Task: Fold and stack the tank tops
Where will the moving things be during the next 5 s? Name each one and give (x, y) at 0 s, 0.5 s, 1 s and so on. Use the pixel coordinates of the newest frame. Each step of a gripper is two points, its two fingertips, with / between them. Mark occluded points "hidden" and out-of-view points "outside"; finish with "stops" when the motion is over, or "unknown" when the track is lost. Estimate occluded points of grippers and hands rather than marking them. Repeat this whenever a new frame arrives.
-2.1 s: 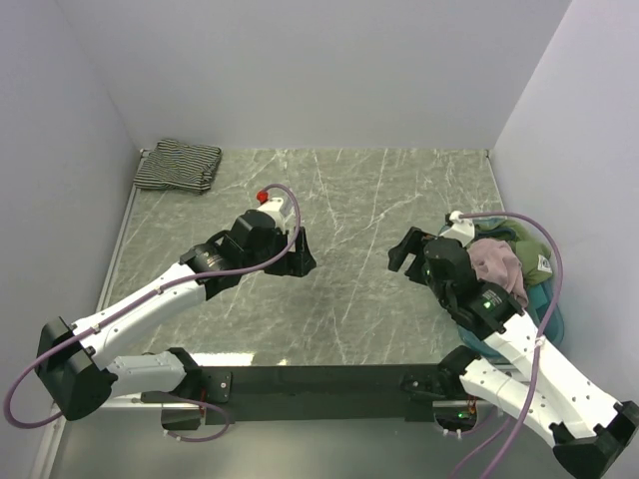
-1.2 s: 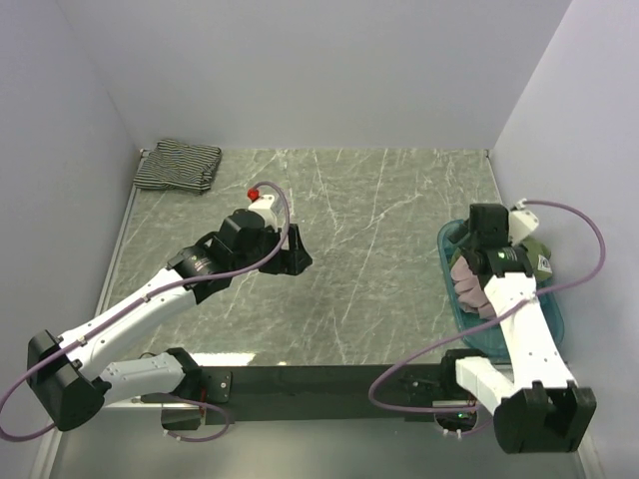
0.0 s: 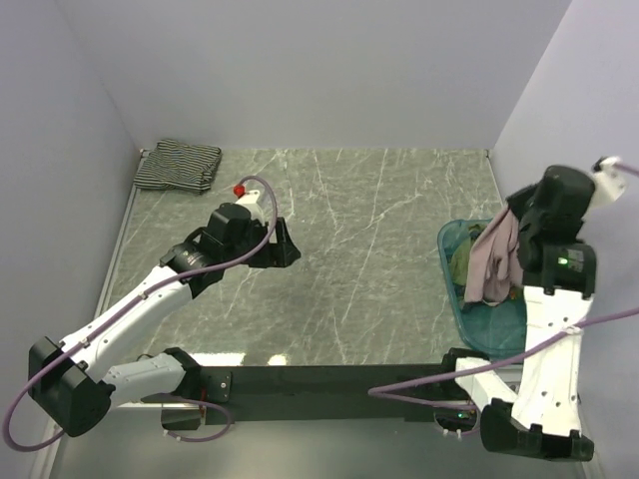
pink tank top: (496, 258) (426, 185) (327, 224) (322, 258) (321, 256) (328, 248) (337, 237) (373, 227) (397, 218) (372, 228) (346, 239)
robot's left gripper: (272, 253)/(299, 254) (261, 236)/(288, 234) (253, 229)/(276, 219) (264, 258)/(279, 249) (274, 254)/(290, 243) (284, 234)/(284, 234) (255, 195)/(255, 195) (240, 174)/(240, 174) (308, 237)/(308, 237) (272, 215)/(272, 215) (282, 230)/(282, 230)
robot's right gripper: (524, 192)/(524, 192) (445, 99)/(445, 99) (359, 208)/(371, 211) (349, 260)/(363, 263) (330, 296)/(345, 297) (348, 284)/(348, 284) (407, 220)/(407, 220) (430, 191)/(430, 191) (447, 131)/(447, 131) (445, 174)/(445, 174) (424, 133)/(424, 133)

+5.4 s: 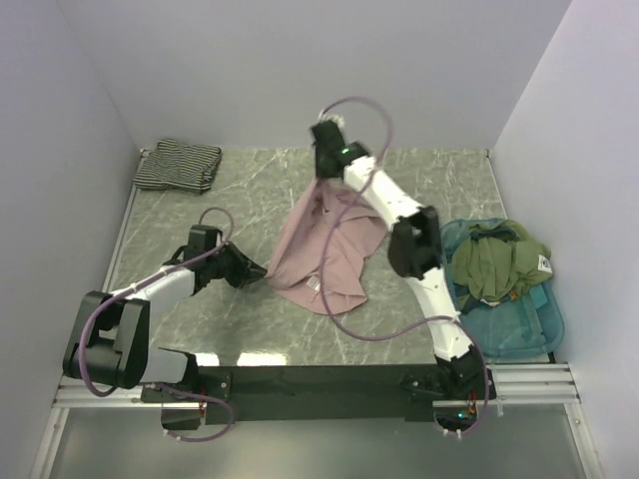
pink tank top: (326, 247) (317, 246) (316, 245) (316, 245) (316, 245) (315, 246) (312, 248) (312, 249) (324, 232) (309, 245) (309, 247)
robot's left gripper: (269, 272)/(269, 272) (235, 255)/(249, 237) (257, 274)/(269, 270) (270, 284)/(285, 282) (279, 278)/(281, 278) (281, 257)/(281, 257) (234, 240)/(234, 240) (225, 275)/(225, 275) (237, 233)/(237, 233) (235, 285)/(235, 285) (226, 277)/(226, 277)
robot's right gripper: (324, 173)/(324, 173) (310, 165)/(328, 165) (335, 270)/(347, 271) (329, 309)/(341, 310) (328, 312)/(339, 313) (340, 310)/(340, 310) (382, 298)/(382, 298) (391, 294)/(391, 294) (424, 230)/(424, 230) (358, 285)/(358, 285) (317, 292)/(322, 291)

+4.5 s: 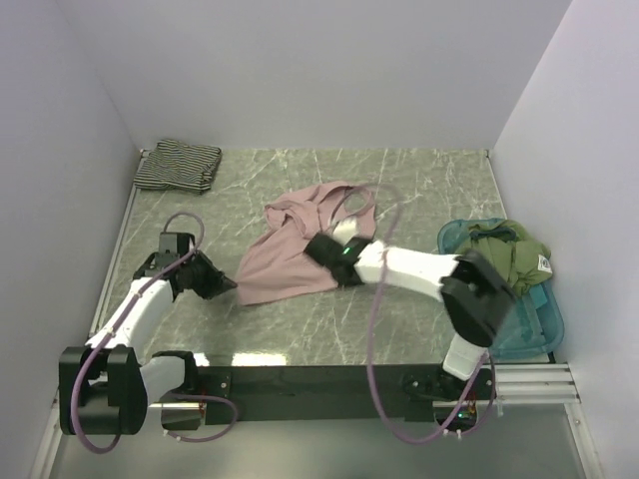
robot's left gripper: (235, 283)/(235, 283) (226, 278)/(226, 278) (223, 277)/(223, 277) (222, 273)/(222, 273) (222, 273)/(222, 273) (223, 273)/(223, 273) (221, 270)/(221, 270) (221, 268)/(221, 268) (237, 293)/(237, 293) (229, 292)/(240, 280) (234, 312)/(243, 303)
robot's right gripper: (359, 276)/(359, 276) (320, 291)/(322, 291) (355, 285)/(362, 285) (347, 293)/(351, 293) (340, 298)/(346, 296) (339, 301)/(346, 299) (348, 303)/(348, 303) (389, 264)/(389, 264) (394, 263)/(394, 263) (390, 267)/(390, 267) (389, 266)/(389, 266)

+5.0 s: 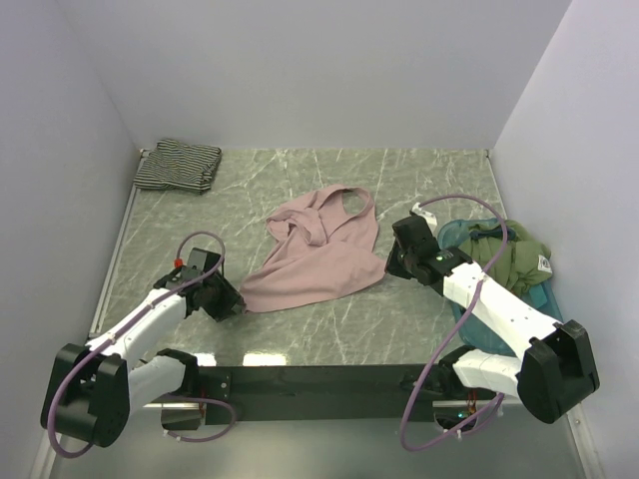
pink tank top: (318, 251) (318, 251) (319, 247) (323, 213) (319, 183) (309, 181) (307, 97) (307, 187) (310, 230) (298, 242) (266, 244)
robot's left gripper: (235, 312)/(243, 303) (240, 313)/(246, 307) (244, 309)/(244, 309) (236, 197)/(236, 197) (185, 98)/(185, 98) (196, 83)/(196, 83) (205, 24)/(205, 24) (219, 188)/(219, 188) (225, 277)/(225, 277) (206, 286)/(206, 286) (159, 257)/(159, 257)
robot's right gripper: (389, 266)/(389, 266) (389, 266)/(389, 266) (391, 265)/(391, 265) (414, 189)/(414, 189) (471, 105)/(471, 105) (432, 89)/(432, 89) (410, 40)/(410, 40) (391, 194)/(391, 194) (388, 292)/(388, 292) (364, 312)/(364, 312) (291, 323)/(291, 323)

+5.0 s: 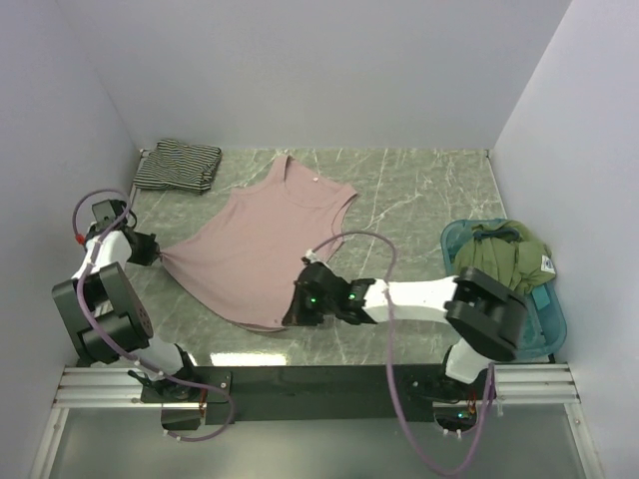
robot's left gripper: (158, 254)/(158, 254) (160, 263)/(162, 255) (144, 255)/(153, 230) (216, 268)/(228, 253) (237, 288)/(249, 277) (244, 295)/(256, 286) (250, 299)/(263, 290) (250, 298)/(263, 289) (244, 302)/(261, 291) (242, 313)/(254, 299) (247, 323)/(260, 304)
robot's right gripper: (284, 322)/(284, 322) (236, 333)/(242, 332) (295, 239)/(305, 240) (345, 189)/(354, 189) (349, 199)/(358, 198) (354, 197)/(362, 196) (360, 197)/(361, 197) (355, 198)/(364, 198) (351, 191)/(360, 191) (355, 196)/(356, 196) (356, 197)/(356, 197)

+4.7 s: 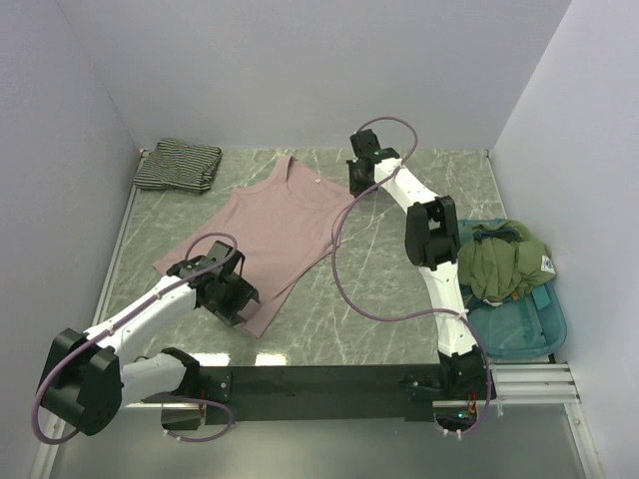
pink tank top: (259, 245) (259, 245) (265, 243) (277, 241) (283, 241) stops
robot's left gripper: (245, 319)/(258, 302) (247, 326)/(258, 308) (248, 326)/(258, 310) (236, 295)/(245, 281) (224, 251)/(232, 238) (205, 253)/(213, 238) (202, 248)/(210, 233) (199, 244)/(207, 230) stops
robot's right gripper: (355, 196)/(355, 196) (356, 197)/(356, 197) (363, 199)/(363, 199) (386, 211)/(386, 211) (395, 235)/(395, 235) (386, 196)/(392, 198) (382, 209)/(389, 210) (386, 212)/(387, 212) (384, 211)/(392, 212) (384, 211)/(389, 211) (386, 211)/(386, 211)

